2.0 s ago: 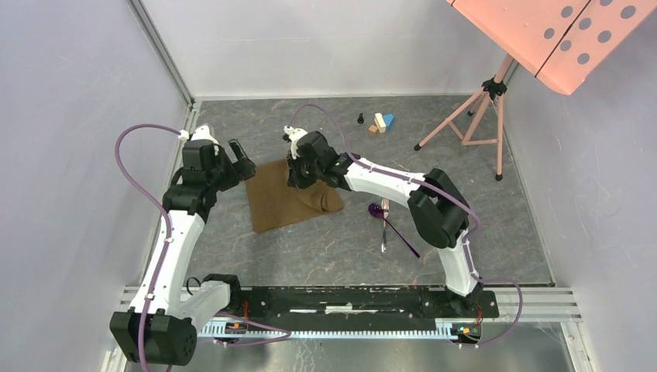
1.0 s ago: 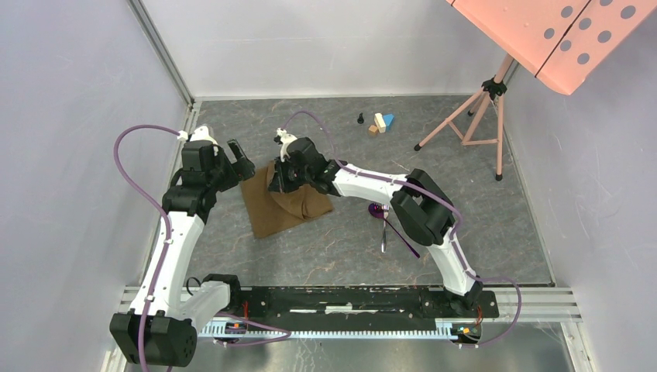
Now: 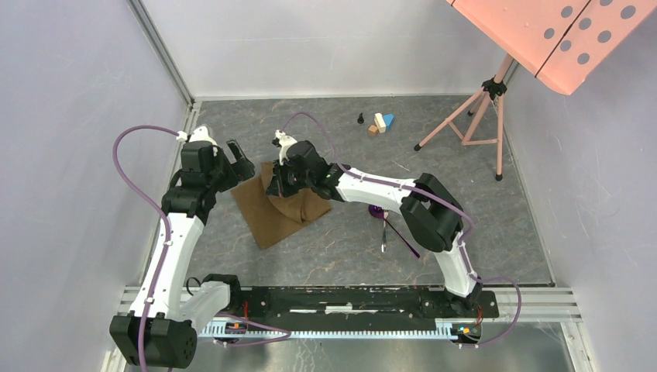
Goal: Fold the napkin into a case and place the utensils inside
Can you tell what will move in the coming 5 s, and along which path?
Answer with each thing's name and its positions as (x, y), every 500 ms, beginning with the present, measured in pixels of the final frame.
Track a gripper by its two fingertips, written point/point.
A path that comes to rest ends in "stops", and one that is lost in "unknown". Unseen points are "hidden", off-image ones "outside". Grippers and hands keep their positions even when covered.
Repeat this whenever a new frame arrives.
robot's left gripper: (225, 177)/(251, 165) (225, 177)/(250, 165) (225, 177)/(250, 165) (224, 178)/(250, 166) (266, 181)/(291, 181) (271, 184)/(289, 188) (274, 184)/(277, 185) (242, 183)/(246, 183) (222, 188)/(246, 179) (231, 194)/(255, 185) (226, 190)/(250, 180)
robot's right gripper: (267, 192)/(267, 192) (263, 195)/(263, 195) (262, 205)/(265, 204) (285, 205)/(293, 199) (300, 208)/(305, 200) (307, 206)/(311, 200) (307, 206)/(310, 200) (297, 211)/(301, 206) (285, 206)/(294, 197) (281, 206)/(291, 197) (269, 223)/(276, 215)

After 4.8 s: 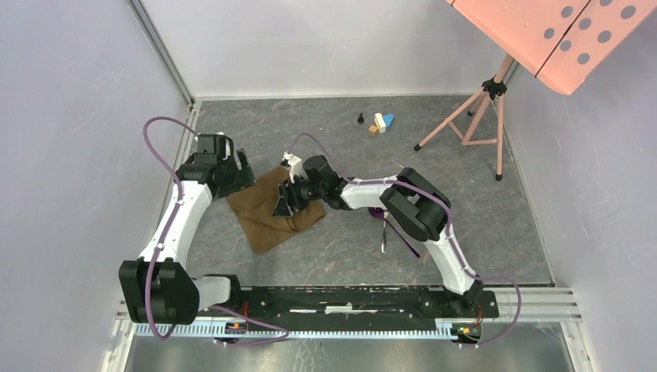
brown cloth napkin: (274, 209) (275, 209) (285, 202) (306, 191) (318, 184) stops
robot's left gripper: (229, 192)/(253, 182) (226, 190)/(250, 181) (247, 196)/(269, 186) (256, 197)/(278, 188) (273, 190)/(291, 181) (267, 217)/(284, 210) (273, 201)/(286, 195) (275, 201)/(281, 198) (273, 201)/(278, 199) (272, 201)/(274, 200) (266, 200)/(275, 197)
robot's right gripper: (274, 214)/(282, 207) (264, 250)/(271, 237) (301, 214)/(308, 209) (336, 178)/(347, 170) (326, 198)/(332, 195) (328, 186)/(336, 179) (342, 208)/(351, 204) (347, 210)/(356, 209) (345, 213)/(351, 212) (345, 212)/(345, 212) (341, 213)/(341, 213)

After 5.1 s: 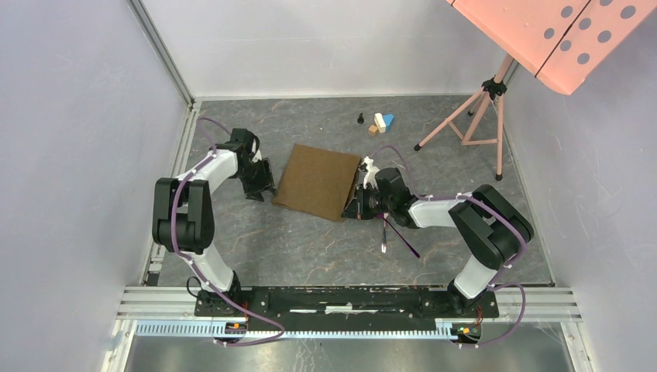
robot's left gripper: (265, 199)/(277, 194) (267, 205)/(272, 203) (267, 205)/(272, 204) (267, 205)/(271, 204) (264, 204)/(267, 203) (263, 204)/(266, 203) (264, 204)/(266, 203) (265, 203)/(266, 203) (264, 203)/(266, 202) (275, 183)/(281, 179) (280, 199)/(285, 196)
robot's right gripper: (342, 215)/(342, 215) (345, 219)/(348, 219) (306, 180)/(314, 174) (268, 176)/(282, 168) (263, 169)/(276, 162) (270, 167)/(282, 162) (275, 167)/(287, 162) (268, 157)/(283, 153) (282, 141)/(299, 136) (303, 140)/(320, 132) (323, 166)/(336, 164)

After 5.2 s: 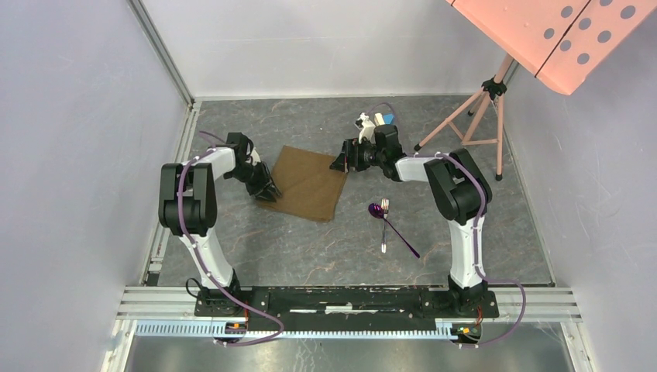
brown cloth napkin: (304, 184) (312, 182) (311, 182) (310, 184) (310, 185) (315, 191) (319, 200) stops
robot's left gripper: (275, 200)/(281, 196) (271, 193)/(278, 189) (269, 201)/(276, 196) (267, 201)/(276, 196) (267, 186)/(282, 179) (271, 204)/(284, 197) (287, 242)/(302, 231) (265, 197)/(287, 188) (261, 195)/(284, 189) (264, 203)/(287, 197) (265, 203)/(287, 197)
robot's right gripper: (332, 167)/(346, 163) (326, 166)/(342, 159) (315, 221)/(325, 213) (330, 230)/(341, 220) (320, 211)/(329, 204) (332, 216)/(341, 207) (348, 192)/(370, 176) (362, 221)/(372, 220) (365, 217)/(372, 218) (363, 211)/(370, 211) (364, 211)/(368, 211)

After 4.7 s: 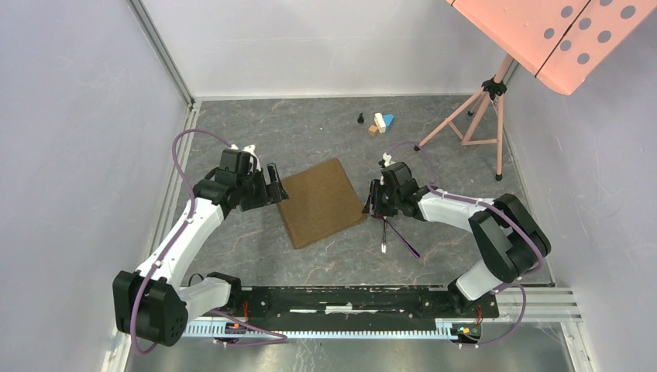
robot's left gripper: (265, 203)/(287, 197) (265, 203)/(287, 197) (264, 203)/(287, 197) (264, 202)/(287, 197) (260, 224)/(278, 211) (266, 228)/(275, 220) (264, 227)/(271, 220) (263, 227)/(270, 220) (263, 227)/(270, 221) (261, 228)/(273, 216) (267, 197)/(280, 187)
robot's right gripper: (364, 211)/(370, 212) (362, 210)/(368, 211) (362, 209)/(364, 209) (363, 209)/(363, 209) (317, 198)/(317, 198) (287, 194)/(287, 194) (282, 187)/(282, 187) (279, 182)/(279, 182) (280, 184)/(280, 184) (268, 178)/(277, 177) (314, 158)/(324, 154)

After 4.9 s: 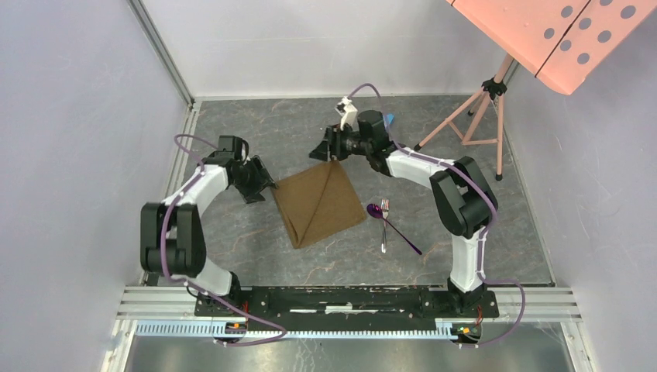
robot's right gripper: (310, 156)/(320, 153) (314, 173)/(321, 170) (311, 171)/(318, 168) (314, 169)/(321, 166) (313, 156)/(323, 152) (320, 160)/(329, 158) (320, 160)/(331, 155) (301, 225)/(306, 221) (296, 235)/(301, 232) (295, 237)/(300, 234) (297, 244)/(302, 238)

